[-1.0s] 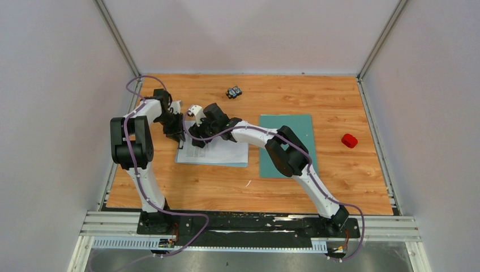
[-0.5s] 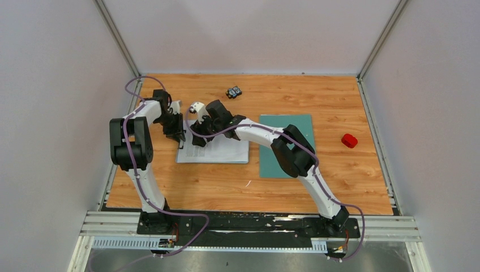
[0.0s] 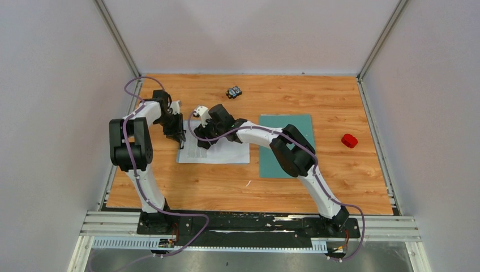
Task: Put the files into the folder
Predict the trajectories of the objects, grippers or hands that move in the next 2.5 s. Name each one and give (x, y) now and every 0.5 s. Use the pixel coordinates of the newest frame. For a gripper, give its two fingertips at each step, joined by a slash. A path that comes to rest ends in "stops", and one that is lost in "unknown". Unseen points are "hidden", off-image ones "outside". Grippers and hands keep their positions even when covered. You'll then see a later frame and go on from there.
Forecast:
robot's left gripper: (181, 141)/(185, 140) (181, 141)/(185, 140) (179, 138)/(187, 136) (174, 114)/(191, 111) (203, 111)/(216, 114) (201, 122)/(213, 128)
robot's right gripper: (200, 145)/(207, 136) (198, 142)/(206, 135) (197, 143)/(205, 135) (203, 133)/(217, 121) (248, 112)/(272, 103) (281, 137)/(305, 132)

